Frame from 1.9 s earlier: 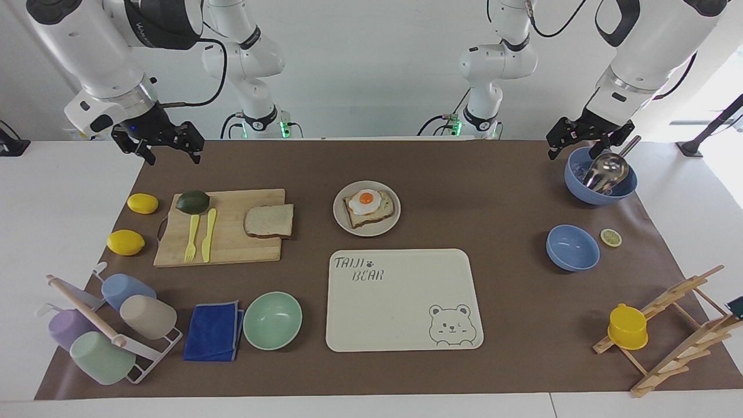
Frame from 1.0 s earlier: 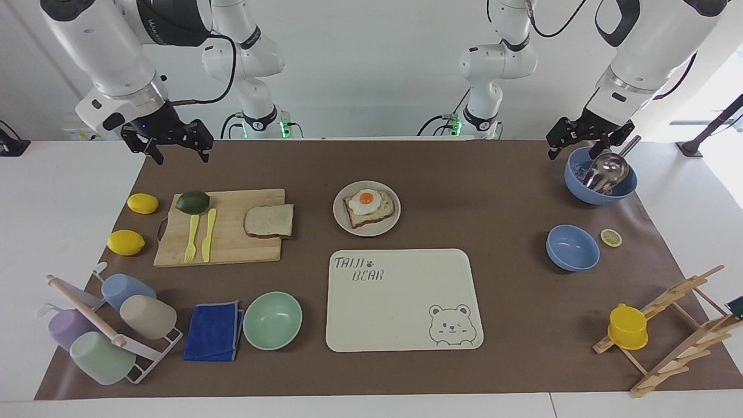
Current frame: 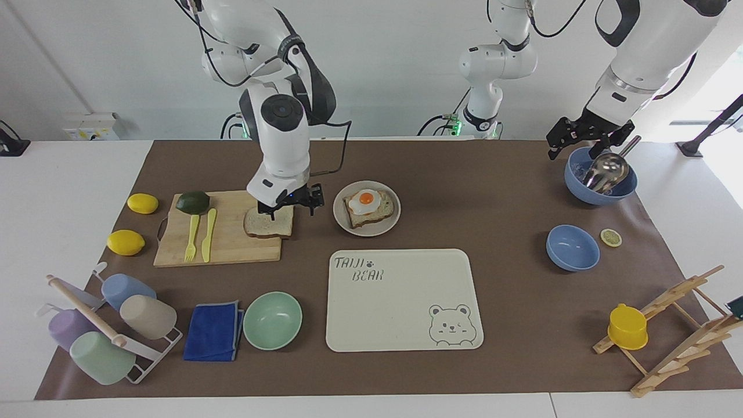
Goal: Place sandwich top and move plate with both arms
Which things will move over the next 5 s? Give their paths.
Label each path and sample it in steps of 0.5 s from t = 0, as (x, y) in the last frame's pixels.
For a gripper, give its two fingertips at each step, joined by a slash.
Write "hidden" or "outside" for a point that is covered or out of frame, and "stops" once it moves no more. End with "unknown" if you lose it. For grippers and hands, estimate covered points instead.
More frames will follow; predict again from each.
plain bread slice: (268, 221) (268, 221) (268, 221) (265, 222) (296, 220) (341, 213) (366, 211) stops
robot's left gripper: (554, 156)/(592, 155) (554, 156)/(592, 155) (554, 156)/(592, 155) (554, 156)/(592, 155) (554, 156)/(592, 155) (554, 156)/(592, 155) (553, 156)/(591, 155) (554, 156)/(592, 155) (519, 163)/(555, 162) (440, 174)/(471, 174) (400, 193)/(427, 194)
robot's right gripper: (281, 220)/(314, 219) (275, 222)/(304, 222) (272, 220)/(298, 220) (277, 217)/(289, 217) (312, 209)/(315, 208) (368, 195)/(370, 194) (373, 196)/(377, 196) (368, 192)/(395, 189) (256, 205)/(295, 206) (177, 168)/(218, 171) (163, 174)/(202, 174)

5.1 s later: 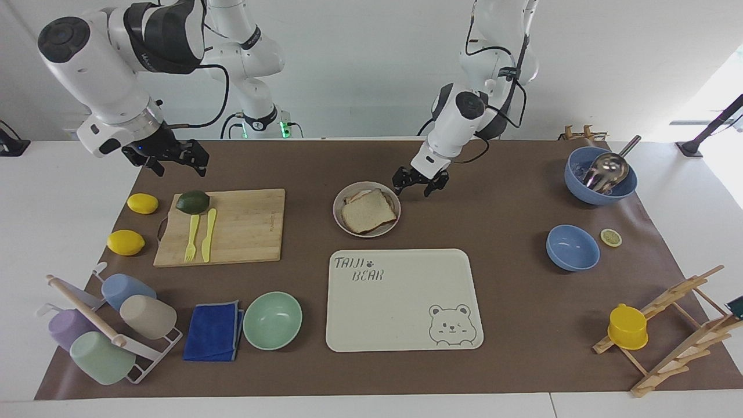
plain bread slice: (368, 212) (368, 212) (368, 212) (362, 208) (369, 214) (398, 238) (417, 275) (413, 301) stops
round beige plate: (367, 209) (367, 209) (367, 209) (365, 207) (373, 213) (400, 236) (420, 272) (418, 296) stops
bread slice with fried egg: (368, 207) (368, 207) (368, 207) (366, 206) (375, 212) (402, 234) (421, 270) (418, 295) stops
robot's left gripper: (398, 195)/(425, 196) (390, 201)/(409, 202) (390, 203)/(403, 203) (394, 204)/(395, 204) (397, 203)/(398, 203) (434, 212)/(435, 212) (463, 267)/(464, 267) (452, 288)/(454, 288) (448, 288)/(455, 287) (489, 277)/(517, 275) (557, 214)/(590, 211)

